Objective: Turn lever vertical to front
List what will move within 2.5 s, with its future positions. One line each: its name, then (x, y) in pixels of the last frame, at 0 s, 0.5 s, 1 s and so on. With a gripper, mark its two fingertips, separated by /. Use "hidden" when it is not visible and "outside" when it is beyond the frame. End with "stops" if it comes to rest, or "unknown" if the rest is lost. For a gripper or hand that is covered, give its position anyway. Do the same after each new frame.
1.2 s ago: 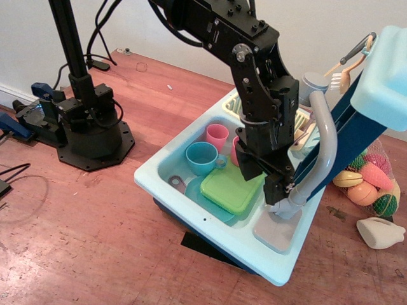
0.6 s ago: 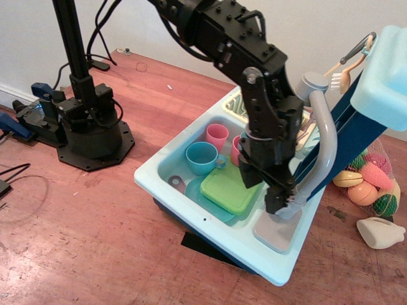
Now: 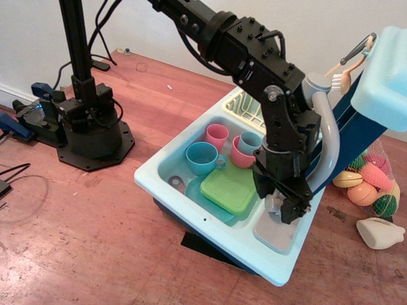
black robot gripper: (265, 196)/(288, 222) (244, 180)/(264, 199) (228, 172)/(247, 189) (231, 181)/(251, 198) (235, 187)/(255, 203) (235, 187)/(255, 203)

